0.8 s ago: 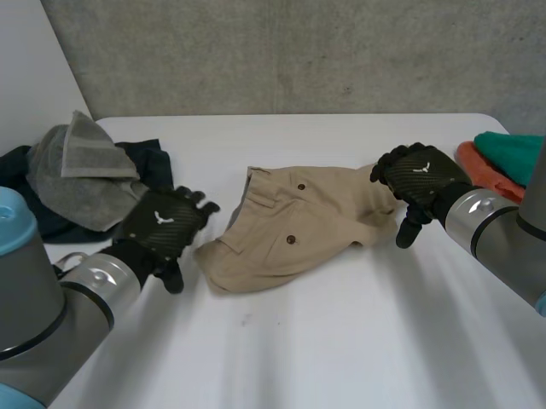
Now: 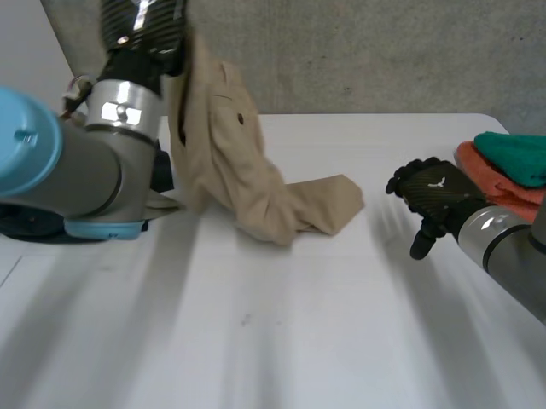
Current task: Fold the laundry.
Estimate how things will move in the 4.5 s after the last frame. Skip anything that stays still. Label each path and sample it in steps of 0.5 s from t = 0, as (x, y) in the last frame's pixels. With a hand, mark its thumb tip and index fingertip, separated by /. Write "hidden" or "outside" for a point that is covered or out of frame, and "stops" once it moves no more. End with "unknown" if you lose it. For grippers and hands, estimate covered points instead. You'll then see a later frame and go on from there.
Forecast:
khaki shorts: (242, 168) (311, 245) (294, 244) (293, 241) (292, 238) (292, 231) (293, 216) (284, 174) (268, 114) (256, 66)
left robot hand: (179, 65)/(186, 36) (347, 254)/(398, 173) (183, 313)/(207, 256) (191, 289)/(214, 230) (198, 266)/(220, 204) (196, 232)/(214, 179) (182, 181)/(189, 153) (168, 135)/(171, 118) (153, 94)/(159, 76) (142, 61)/(148, 42)
right robot hand: (416, 254)/(389, 190) (448, 231)/(429, 165) (426, 327)/(375, 268) (414, 297)/(374, 251) (402, 268)/(374, 233) (400, 236)/(380, 211) (414, 203)/(395, 179) (411, 156)/(394, 131) (398, 101)/(382, 74) (388, 56)/(372, 27)

